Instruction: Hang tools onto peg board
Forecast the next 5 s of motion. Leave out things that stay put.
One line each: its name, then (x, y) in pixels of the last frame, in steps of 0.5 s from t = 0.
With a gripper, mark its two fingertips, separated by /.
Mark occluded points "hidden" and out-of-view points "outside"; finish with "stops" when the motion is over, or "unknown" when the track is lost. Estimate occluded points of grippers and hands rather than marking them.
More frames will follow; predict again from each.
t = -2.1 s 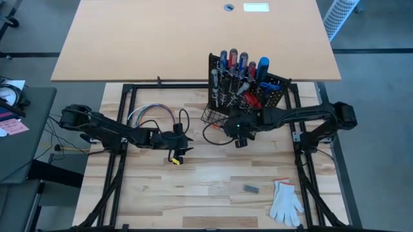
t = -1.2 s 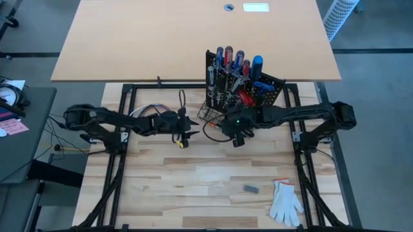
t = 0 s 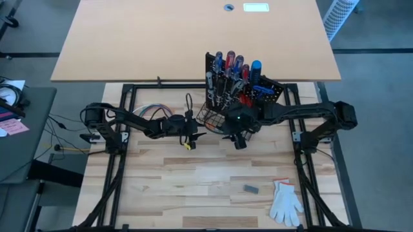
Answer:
black pegboard tool rack with basket: (238, 95) (238, 95) (238, 95) (238, 95) (238, 95) (238, 94) (233, 90) (224, 86) (223, 81) (222, 75) (220, 72)
robot's left gripper: (206, 127)/(206, 133) (206, 128)/(206, 134) (206, 128)/(206, 135) (203, 132)/(203, 138) (208, 124)/(208, 132) (207, 119)/(206, 126) (203, 123)/(202, 125) (200, 121)/(200, 122) (201, 118)/(201, 119) (199, 112)/(199, 113) (198, 110)/(197, 114)
robot's right gripper: (222, 139)/(220, 130) (220, 142)/(220, 142) (221, 151)/(220, 150) (231, 161)/(231, 161) (234, 150)/(236, 145) (233, 141)/(236, 133) (232, 131)/(232, 131) (230, 121)/(231, 120) (231, 117)/(231, 116) (230, 110)/(230, 109) (229, 110)/(230, 104)

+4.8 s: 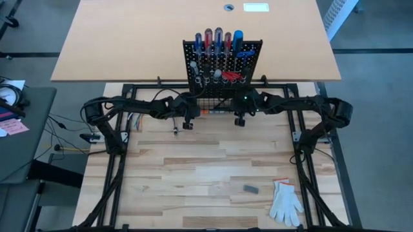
small grey block: (251, 189) (251, 189) (251, 189) (251, 189) hidden hidden hidden hidden hidden hidden (226, 106)
robot's left gripper: (198, 111)/(198, 113) (196, 108)/(196, 114) (190, 108)/(190, 115) (185, 121)/(185, 128) (176, 136)/(177, 142) (174, 135)/(174, 142) (175, 135)/(176, 141) (175, 135)/(176, 142) (176, 136)/(176, 143) (177, 138)/(177, 145) (172, 125)/(173, 133)
robot's right gripper: (229, 109)/(229, 106) (230, 110)/(232, 102) (233, 127)/(233, 120) (245, 191)/(244, 184) (250, 198)/(250, 187) (252, 193)/(252, 182) (236, 167)/(237, 163) (216, 112)/(217, 108) (216, 114)/(220, 102) (232, 138)/(233, 126) (245, 143)/(245, 138)

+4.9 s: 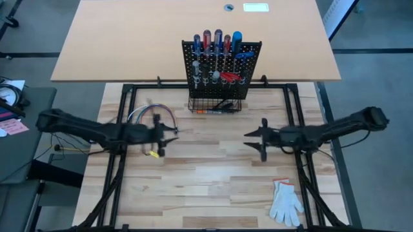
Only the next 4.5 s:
robot's left gripper: (177, 130)/(178, 137) (155, 124)/(156, 131) (162, 129)/(163, 136) (163, 129)/(163, 137) (163, 130)/(164, 138) (163, 128)/(164, 135) (163, 127)/(164, 134) (163, 127)/(164, 134) (163, 127)/(164, 134) (163, 131)/(164, 138)
robot's right gripper: (243, 143)/(244, 135) (253, 147)/(253, 146) (262, 153)/(262, 153) (270, 148)/(270, 147) (262, 137)/(262, 136) (259, 131)/(259, 131) stops

